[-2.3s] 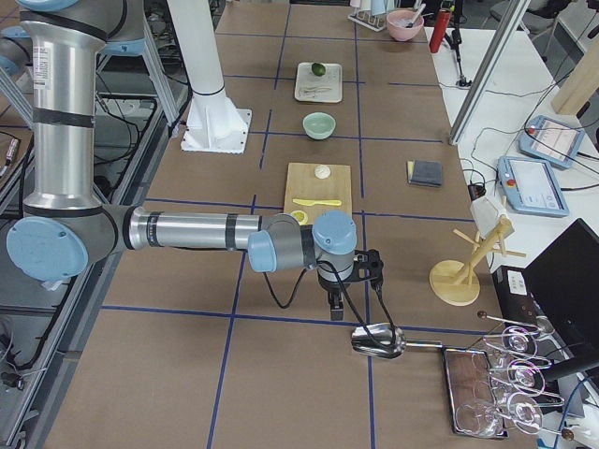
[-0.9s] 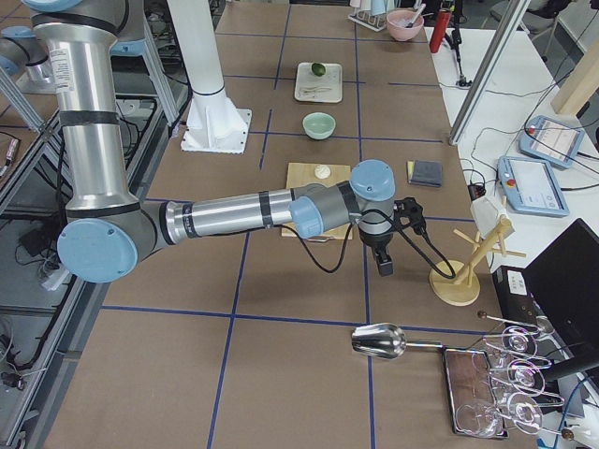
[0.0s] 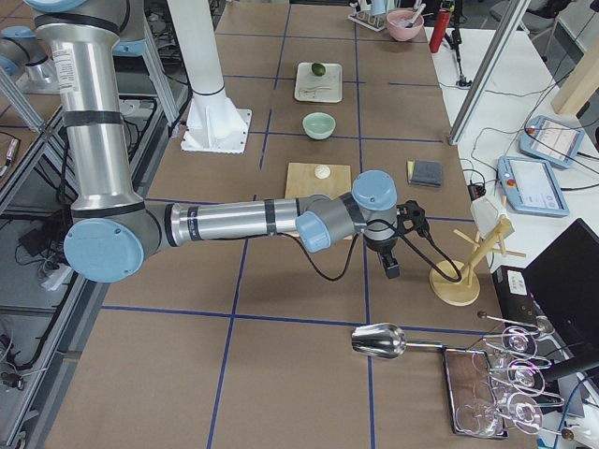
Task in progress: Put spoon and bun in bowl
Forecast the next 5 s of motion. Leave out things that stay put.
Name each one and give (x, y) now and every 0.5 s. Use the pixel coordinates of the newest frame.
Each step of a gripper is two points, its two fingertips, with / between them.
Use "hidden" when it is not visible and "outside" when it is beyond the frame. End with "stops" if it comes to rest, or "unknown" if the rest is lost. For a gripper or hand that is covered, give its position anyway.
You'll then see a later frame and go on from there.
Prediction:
white spoon: (316, 90) (316, 90) (316, 90) (316, 90) (316, 90) (316, 90) (317, 93) (322, 107) (326, 122) stops
right gripper: (393, 278)/(392, 273) (391, 281)/(391, 276) (390, 283)/(389, 278) (390, 283)/(389, 278) (390, 283)/(389, 279) (389, 283)/(388, 279) (389, 283)/(388, 279) (390, 283)/(389, 278) (390, 283)/(389, 278) (385, 249)/(385, 244) (380, 212)/(379, 208)
left gripper: outside outside (334, 76)/(334, 74) (329, 82)/(329, 79) (325, 87)/(325, 85) (324, 91)/(324, 89) (329, 95)/(329, 92) (329, 105)/(329, 102) (329, 115)/(329, 112) outside outside

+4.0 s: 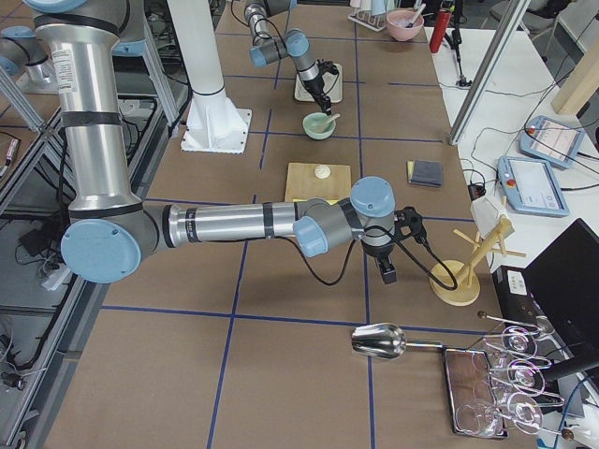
white round bun: (322, 171) (322, 171) (322, 171) (322, 171) (322, 171) (322, 171) (322, 171) (322, 171) (322, 171) (323, 166) (325, 155)
right gripper: (390, 283)/(389, 278) (385, 246)/(384, 242) (380, 210)/(379, 206) (371, 177)/(370, 173) (338, 168)/(337, 164) (323, 168)/(323, 164) (321, 172)/(322, 167) (322, 173)/(323, 168) (324, 175)/(324, 169) (324, 168)/(325, 163) (325, 156)/(326, 151)

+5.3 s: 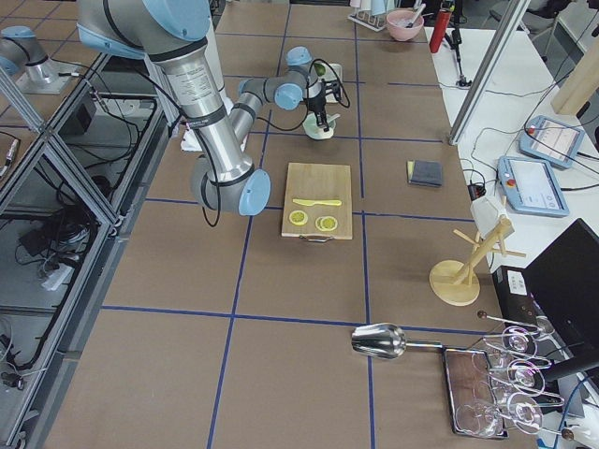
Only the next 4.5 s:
right gripper: (326, 133)/(326, 128) (327, 131)/(327, 126) (329, 128)/(328, 124) (345, 146)/(347, 141) (384, 193)/(391, 188) (387, 235)/(393, 230) (372, 274)/(375, 269) (358, 311)/(358, 306) (356, 318)/(356, 313) (354, 325)/(354, 320)

